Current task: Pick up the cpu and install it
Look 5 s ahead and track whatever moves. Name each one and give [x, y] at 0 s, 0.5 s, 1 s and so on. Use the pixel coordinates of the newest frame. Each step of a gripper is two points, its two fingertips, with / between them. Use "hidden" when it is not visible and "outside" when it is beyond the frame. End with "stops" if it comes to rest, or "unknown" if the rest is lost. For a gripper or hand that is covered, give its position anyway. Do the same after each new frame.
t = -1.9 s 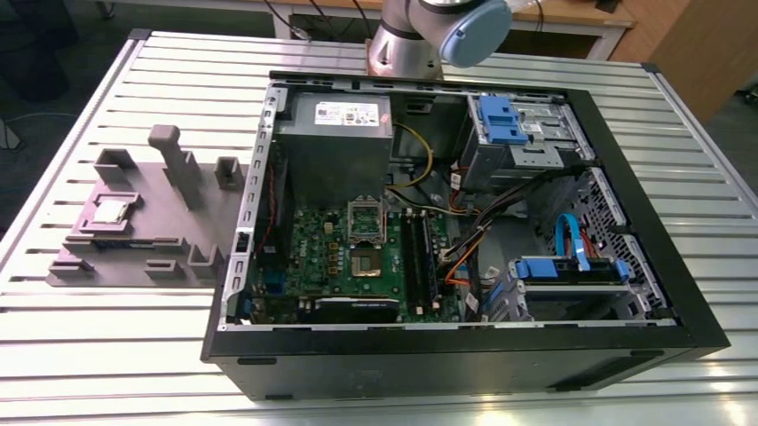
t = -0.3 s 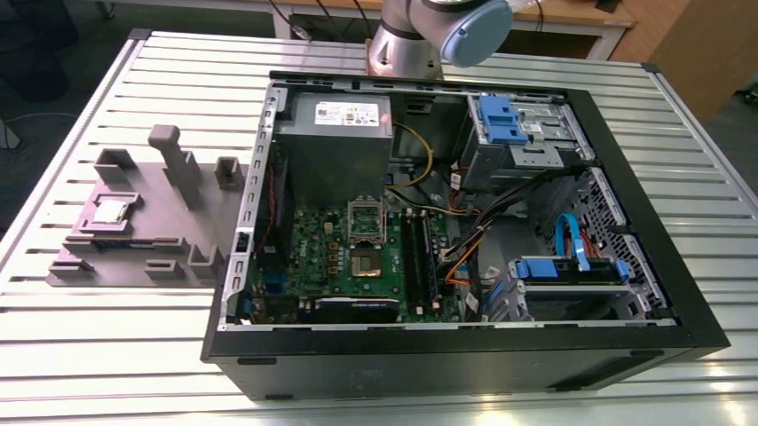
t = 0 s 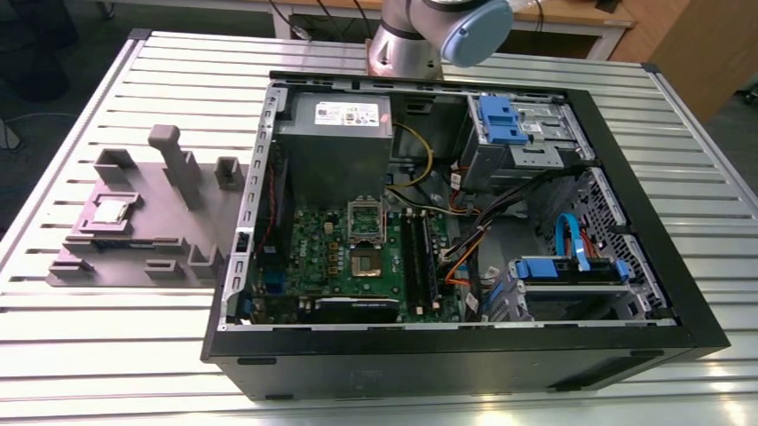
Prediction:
gripper: outside outside [4, 102]/[3, 102] [14, 103]/[14, 103] [23, 103]/[23, 103] [24, 103]/[23, 103] [24, 103]/[24, 103] [28, 103]/[21, 103] [38, 103]/[10, 102] [46, 102]/[0, 100] [50, 102]/outside

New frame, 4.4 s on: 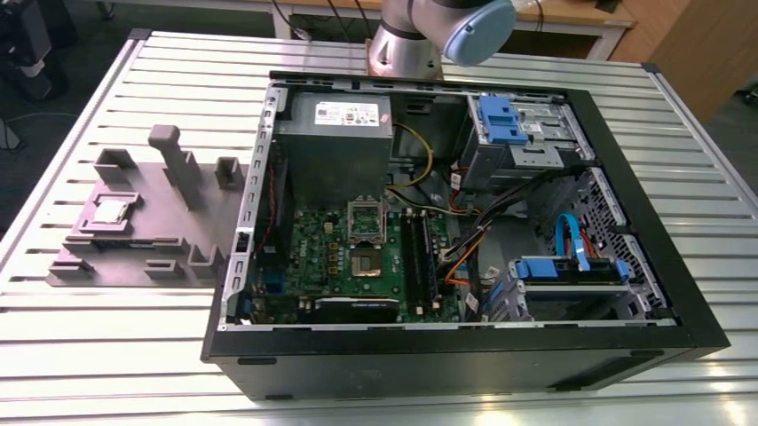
gripper: [45, 102]/[2, 101] [50, 102]/outside [53, 106]/outside [57, 112]/[2, 111] [57, 112]/[2, 111] [58, 113]/[3, 113] stops

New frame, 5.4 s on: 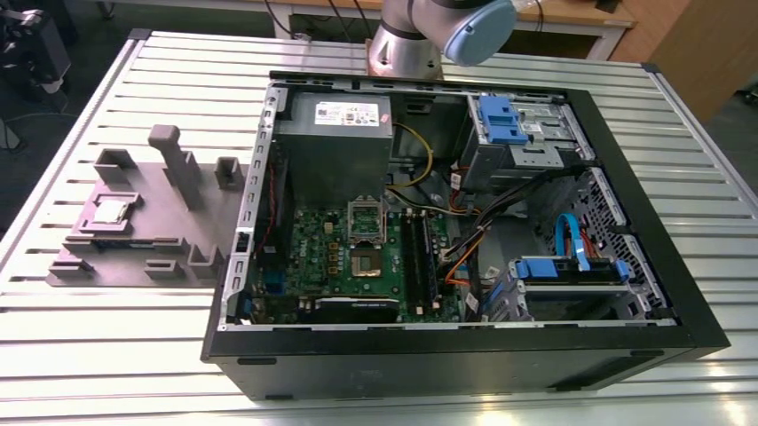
gripper: [63, 117]/[8, 116] [63, 117]/[9, 116] [64, 117]/[9, 116] [65, 117]/[10, 116] [67, 118]/[13, 117] [70, 121]/[16, 120] [71, 124]/[18, 123] [72, 124]/[19, 124] [72, 124]/[19, 124] [73, 125]/[20, 125] [77, 132]/[25, 131]

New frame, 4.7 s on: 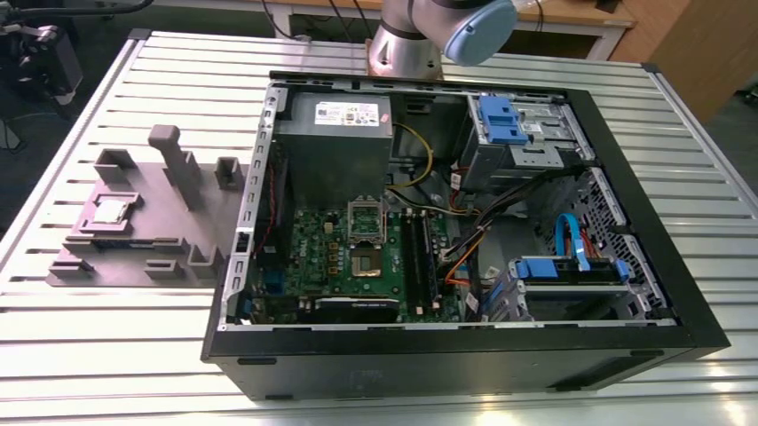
gripper: [75, 127]/[22, 127] [78, 135]/[26, 135] [86, 141]/[35, 142] [93, 147]/[42, 148] [97, 153]/[47, 154] [99, 159]/[50, 160] [102, 167]/[53, 168] [103, 168]/[54, 169] [103, 168]/[54, 169] [103, 169]/[55, 170] [106, 173]/[59, 174]

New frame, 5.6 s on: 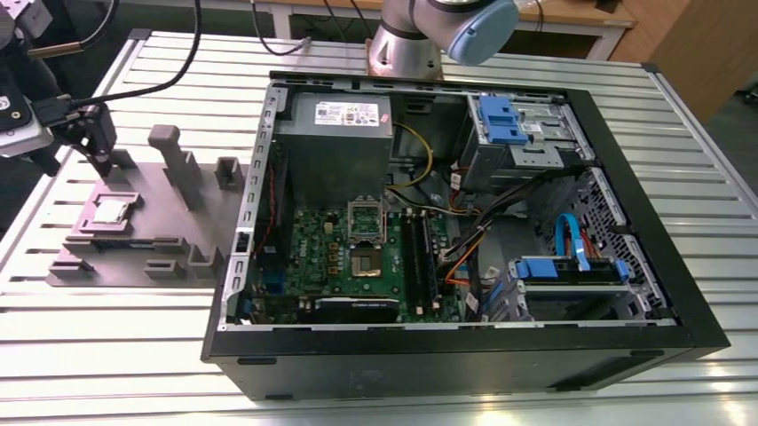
gripper: [110, 179]/[63, 180] [112, 183]/[66, 183] [114, 185]/[68, 186] [116, 190]/[70, 191] [118, 196]/[73, 197] [121, 200]/[76, 200] [121, 200]/[77, 201] [122, 201]/[78, 202] [124, 205]/[80, 205] [127, 209]/[84, 209] [131, 212]/[88, 212]

